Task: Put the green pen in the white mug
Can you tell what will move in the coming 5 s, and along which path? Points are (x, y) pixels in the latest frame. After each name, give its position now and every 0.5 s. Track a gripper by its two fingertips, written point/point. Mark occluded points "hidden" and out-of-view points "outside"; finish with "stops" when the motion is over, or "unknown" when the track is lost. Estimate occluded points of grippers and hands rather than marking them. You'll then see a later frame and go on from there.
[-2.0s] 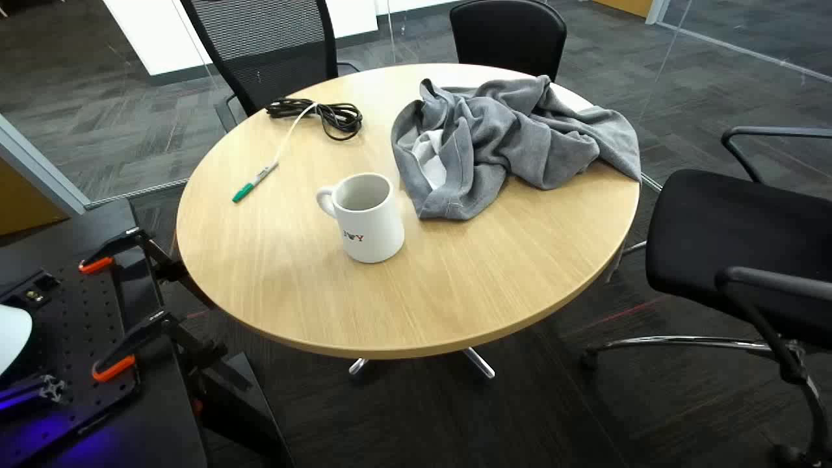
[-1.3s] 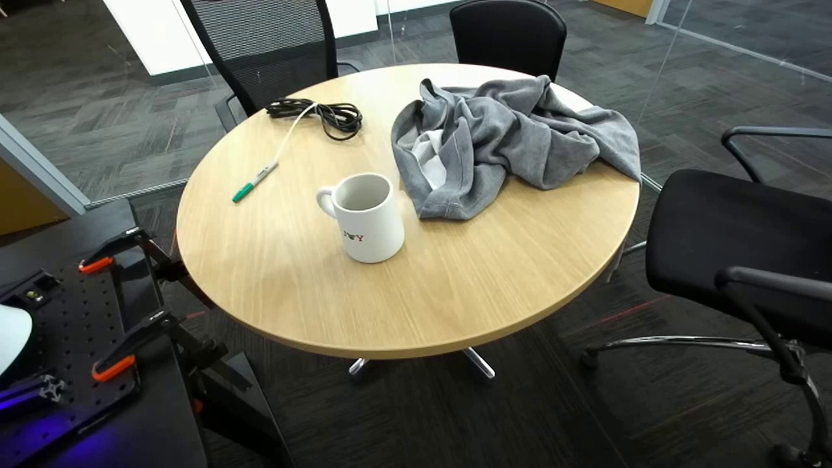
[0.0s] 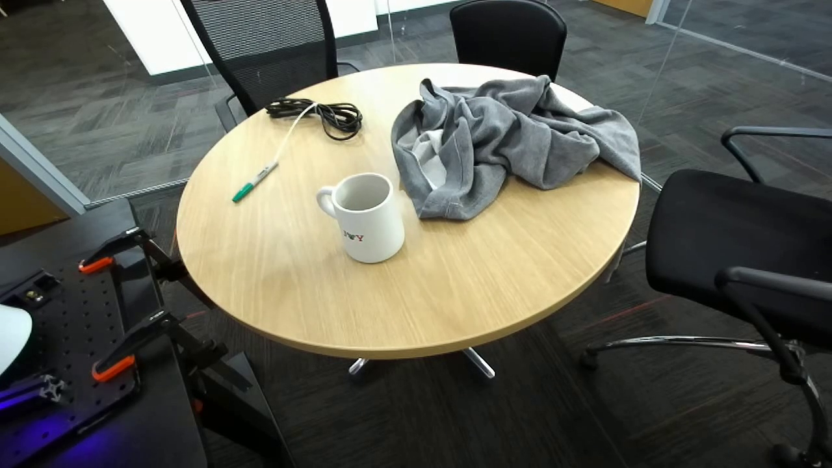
gripper: outside (238, 16)/(191, 20) (266, 78)/(223, 79) (274, 105)/(231, 104) (270, 111)/(228, 111) (282, 137)/(243, 136) (287, 157)/(249, 154) (287, 167)/(250, 163) (282, 175)/(256, 172) (276, 172)/(270, 171) (277, 166)/(272, 166)

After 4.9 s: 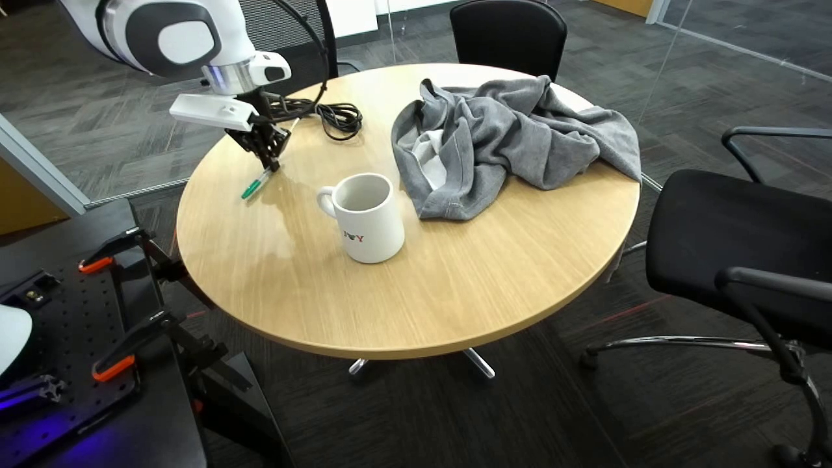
green pen: (260, 179) (269, 149) (281, 116) (288, 96) (302, 94) (338, 88) (338, 77) (333, 76) (327, 78) (322, 84) (318, 98)
gripper: (276, 168)/(271, 168) (285, 144)/(280, 143) (297, 108)/(292, 106) (310, 87)/(305, 85) (324, 84)/(320, 83) (363, 73)/(360, 73) (363, 54)/(363, 55) (330, 57)/(335, 58) (326, 59)/(332, 60) (329, 64)/(336, 64) (319, 78)/(328, 77)

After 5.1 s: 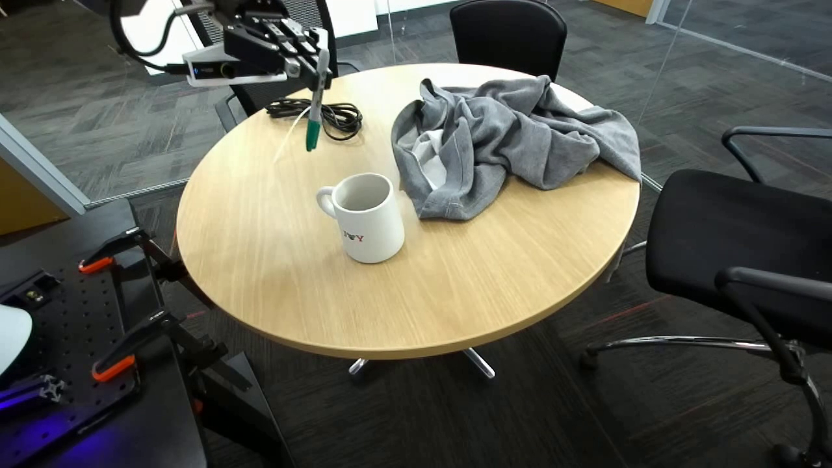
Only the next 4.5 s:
green pen: (317, 101) (314, 128) (328, 134) (350, 142) (373, 151) (371, 170) (370, 190) (368, 208) stops
gripper: (317, 86)/(326, 85) (313, 116)/(322, 115) (326, 122)/(335, 121) (361, 131)/(368, 128) (375, 140)/(382, 137) (366, 152)/(389, 141) (347, 154)/(393, 133) (346, 155)/(393, 134) (335, 131)/(385, 110) (306, 56)/(362, 36)

